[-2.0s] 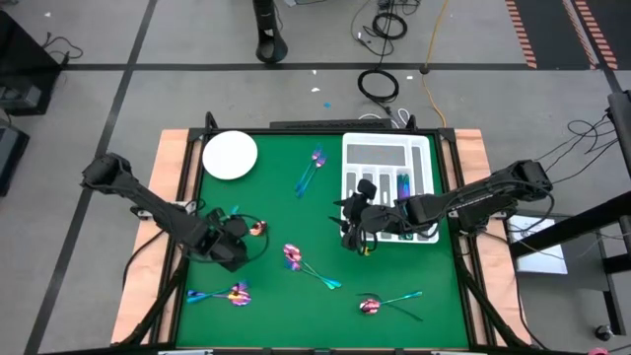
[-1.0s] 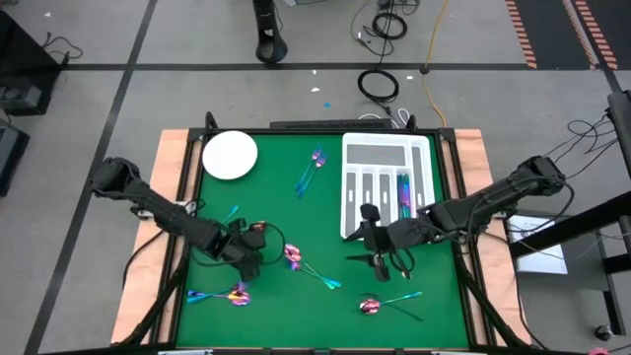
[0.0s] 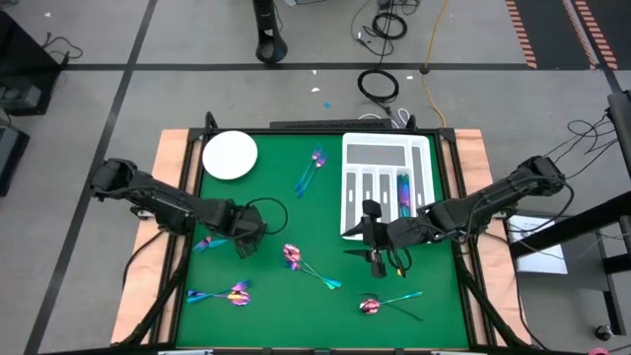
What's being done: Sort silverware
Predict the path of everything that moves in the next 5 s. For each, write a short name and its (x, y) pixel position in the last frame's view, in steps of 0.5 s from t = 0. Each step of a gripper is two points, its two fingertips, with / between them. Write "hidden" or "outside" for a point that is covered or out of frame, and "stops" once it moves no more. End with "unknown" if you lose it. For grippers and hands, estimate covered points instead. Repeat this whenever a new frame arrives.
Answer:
iridescent spoon: (243, 236) (243, 236) (243, 236) (243, 236) (277, 227) (304, 218) (307, 207) (309, 207) (309, 206) (315, 203) (330, 195)
robot's left gripper: (242, 225)/(247, 236) (234, 230)/(240, 240) (237, 234)/(239, 239) (247, 232)/(247, 233) (293, 232)/(293, 233) (308, 213)/(308, 214) (308, 202)/(309, 203) (309, 202)/(310, 203) (309, 201)/(310, 202) (309, 200)/(311, 205) (290, 191)/(297, 204)
robot's right gripper: (344, 251)/(342, 237) (344, 251)/(342, 237) (344, 251)/(342, 237) (344, 251)/(343, 237) (339, 244)/(339, 230) (315, 236)/(317, 221) (312, 217)/(318, 204) (306, 212)/(312, 201) (308, 204)/(308, 203) (308, 203)/(308, 203) (332, 196)/(332, 196)

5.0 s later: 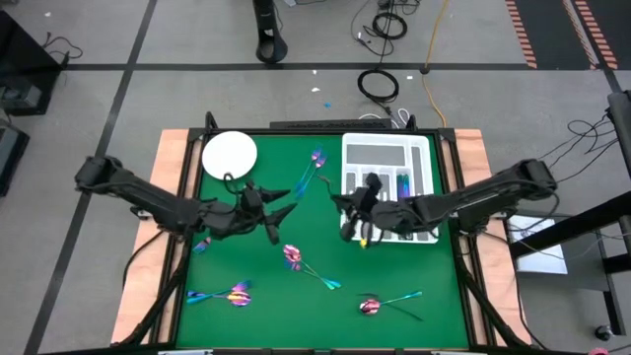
iridescent spoon: (330, 195) (371, 184) (382, 194) (389, 200) (389, 201) stops
robot's left gripper: (290, 191)/(297, 204) (275, 201)/(281, 214) (277, 205)/(282, 219) (277, 205)/(283, 219) (277, 205)/(283, 219) (278, 205)/(283, 219) (278, 205)/(283, 219) (278, 205)/(283, 219) (280, 208)/(284, 223) (286, 228)/(286, 243) (287, 233)/(286, 248)
robot's right gripper: (332, 196)/(332, 196) (369, 192)/(369, 192) (380, 203)/(380, 203) (389, 205)/(389, 205) (388, 207)/(388, 207) (386, 207)/(386, 207) (385, 208)/(385, 208) (382, 206)/(385, 206) (361, 200)/(364, 198) (343, 248)/(343, 243) (385, 304)/(384, 299)

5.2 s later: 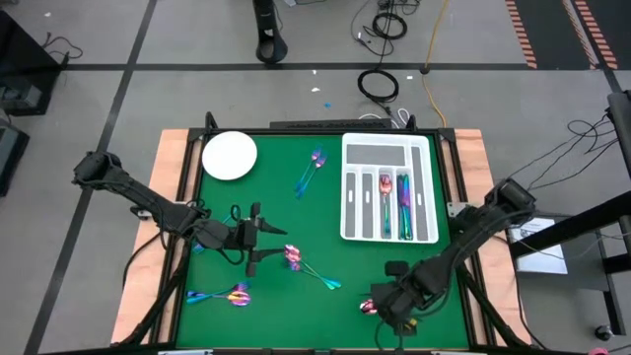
iridescent spoon: (389, 302) (389, 302) (389, 302) (389, 302) (388, 299) (381, 251) (389, 208) (387, 188) (388, 196) (388, 199) (387, 202)
robot's right gripper: (391, 308)/(390, 303) (393, 304)/(393, 299) (397, 304)/(396, 299) (395, 302)/(395, 298) (393, 294)/(393, 293) (381, 252)/(381, 252) (393, 212)/(393, 212) (384, 191)/(384, 191) (388, 201)/(388, 201) stops

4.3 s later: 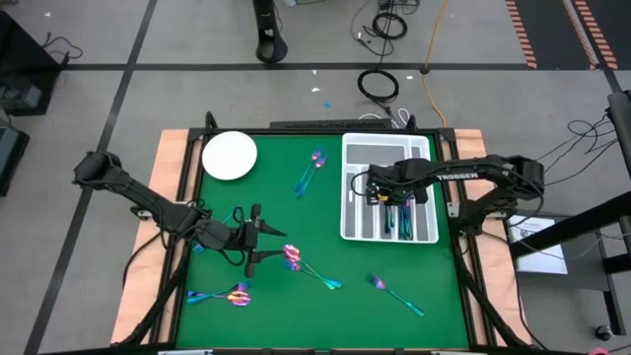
robot's left gripper: (287, 236)/(285, 252) (287, 236)/(285, 252) (286, 236)/(285, 252) (286, 237)/(284, 252) (278, 237)/(277, 252) (261, 258)/(262, 271) (257, 290)/(257, 304) (242, 305)/(243, 318) (236, 307)/(237, 321) (233, 316)/(235, 329) (229, 315)/(230, 329)
robot's right gripper: (389, 203)/(389, 203) (386, 206)/(387, 206) (384, 206)/(389, 206) (372, 198)/(377, 196) (331, 215)/(334, 211) (322, 232)/(324, 226) (321, 242)/(324, 236) (322, 242)/(324, 236) (322, 242)/(324, 236) (324, 244)/(326, 237) (327, 244)/(328, 238)

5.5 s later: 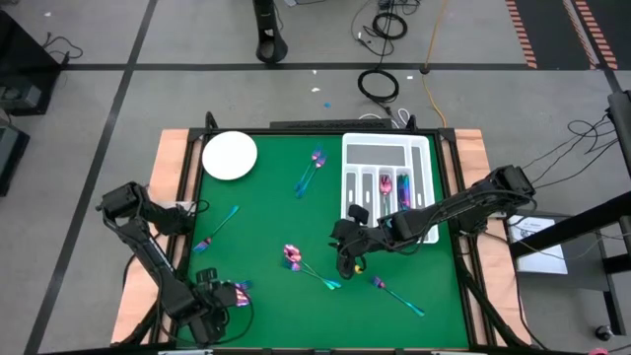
iridescent spoon: (221, 296) (222, 295) (223, 294) (226, 291) (253, 283) (278, 274) (295, 257) (300, 240) (302, 232) (304, 227) (307, 221)
iridescent fork: (221, 292) (222, 288) (222, 285) (223, 283) (225, 280) stops
robot's left gripper: (221, 296)/(223, 310) (223, 292)/(224, 306) (226, 292)/(227, 305) (230, 294)/(230, 295) (264, 283)/(264, 284) (286, 281)/(286, 282) (298, 255)/(298, 255) (302, 234)/(302, 234) (304, 229)/(304, 229) (306, 222)/(306, 222) (308, 216)/(308, 216)
robot's right gripper: (329, 243)/(331, 237) (329, 243)/(331, 237) (329, 243)/(331, 237) (329, 243)/(331, 236) (330, 243)/(332, 237) (333, 246)/(334, 240) (322, 249)/(324, 242) (311, 256)/(312, 249) (309, 244)/(311, 236) (303, 231)/(306, 223) (301, 225)/(305, 214)

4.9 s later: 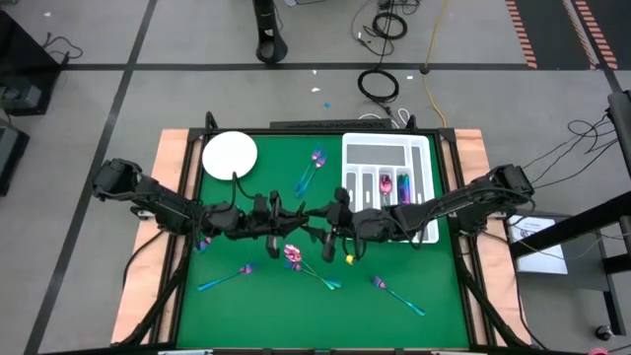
iridescent spoon: (307, 222) (313, 209) (349, 195) (381, 195) (386, 199) (388, 201) stops
robot's left gripper: (308, 218)/(308, 218) (308, 209)/(309, 216) (295, 194)/(301, 205) (284, 195)/(289, 206) (277, 196)/(281, 209) (276, 197)/(280, 211) (276, 197)/(280, 210) (270, 211)/(272, 227) (254, 229)/(251, 244) stops
robot's right gripper: (301, 226)/(305, 214) (305, 218)/(305, 217) (346, 189)/(346, 189) (382, 199)/(382, 199) (383, 201)/(383, 201) (386, 201)/(386, 201) (382, 202)/(388, 201) (347, 192)/(352, 189) (303, 239)/(306, 233) (298, 252)/(302, 246) (300, 258)/(304, 251)

